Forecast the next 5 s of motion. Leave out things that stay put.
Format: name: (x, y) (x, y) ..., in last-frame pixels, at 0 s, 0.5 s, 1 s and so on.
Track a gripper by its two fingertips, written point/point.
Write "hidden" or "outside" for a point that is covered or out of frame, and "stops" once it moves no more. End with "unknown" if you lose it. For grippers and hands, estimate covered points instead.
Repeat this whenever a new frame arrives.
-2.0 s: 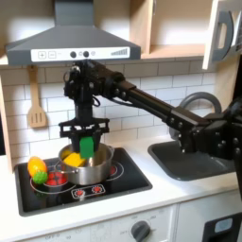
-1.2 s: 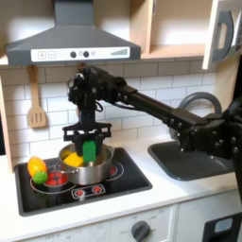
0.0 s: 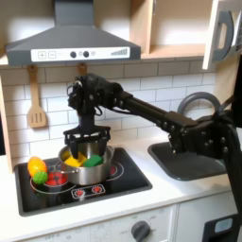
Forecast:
gripper: (76, 156)/(96, 153) (83, 153)/(103, 150) (102, 142)/(122, 139) (130, 141)/(150, 138) (152, 145)/(173, 141) (171, 148)/(193, 143) (189, 150)/(211, 147) (205, 150)/(228, 147) (214, 149)/(238, 147) (212, 142)/(235, 141) (210, 141)/(234, 139)

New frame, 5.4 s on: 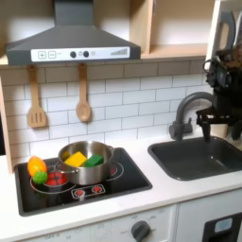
white microwave door: (226, 29) (222, 29) (217, 28) (213, 28) (209, 27) (206, 26) (205, 26) (210, 27) (208, 27) (203, 26) (200, 25)
gripper: (207, 138)/(230, 137) (202, 136)/(224, 134) (190, 132)/(212, 130) (179, 127)/(200, 126) (168, 123)/(189, 121) (165, 120)/(185, 119) (165, 120)/(185, 119) (173, 121)/(194, 120) (168, 119)/(189, 118) (160, 115)/(180, 113) (156, 113)/(175, 111)

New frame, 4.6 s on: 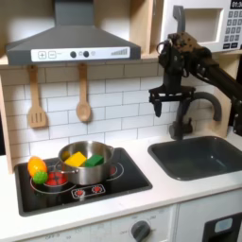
white microwave door: (202, 26) (200, 25) (198, 25) (197, 25) stops
gripper: (159, 114)/(178, 113) (155, 112)/(174, 111) (152, 111)/(171, 109) (151, 110)/(169, 109) (150, 110)/(168, 108) (149, 109)/(168, 107) (152, 115)/(171, 113) (150, 124)/(169, 123) (132, 131)/(152, 129) (115, 135)/(135, 133) (97, 139)/(117, 137)

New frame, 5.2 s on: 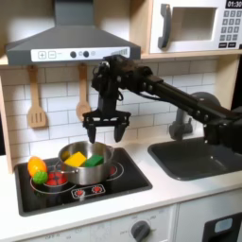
green block: (94, 162) (94, 162) (94, 162) (94, 162) (94, 162) (93, 162) (94, 162) (94, 160) (98, 153) (116, 143) (140, 141)
gripper: (92, 140)/(112, 139) (84, 145)/(104, 144) (84, 151)/(104, 151) (82, 155)/(102, 155) (80, 157)/(100, 158) (81, 162)/(101, 163) (85, 165)/(98, 166) (88, 166)/(98, 166) (92, 151)/(103, 152) (107, 135)/(118, 136) (134, 139)/(144, 139)

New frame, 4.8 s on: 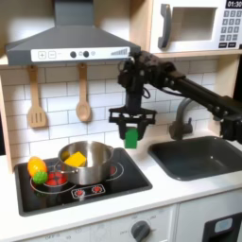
green block: (131, 138) (151, 147) (157, 158) (155, 166) (146, 160) (142, 156) stops
gripper: (124, 137)/(135, 137) (147, 147)/(157, 146) (154, 162)/(163, 160) (149, 166)/(157, 164) (140, 161)/(148, 159) (135, 157)/(144, 156) (131, 158)/(149, 155) (127, 147)/(145, 145) (109, 139)/(127, 136) (87, 139)/(106, 137) (74, 150)/(94, 147)

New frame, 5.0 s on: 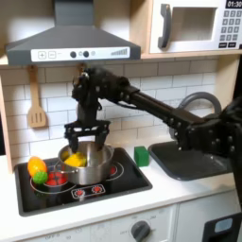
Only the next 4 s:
steel pot: (85, 163) (85, 163) (85, 163) (90, 162) (99, 161) (108, 160) (110, 160) (111, 160) (113, 160)
yellow block: (76, 161) (75, 161) (75, 161) (80, 161) (91, 160) (100, 158) (103, 158) (105, 157) (107, 157)
gripper: (74, 150)/(94, 147) (74, 162)/(94, 158) (75, 168)/(95, 164) (86, 169)/(106, 165) (96, 166)/(115, 163) (106, 165)/(125, 162) (109, 167)/(128, 163) (109, 162)/(128, 159) (109, 146)/(128, 143)

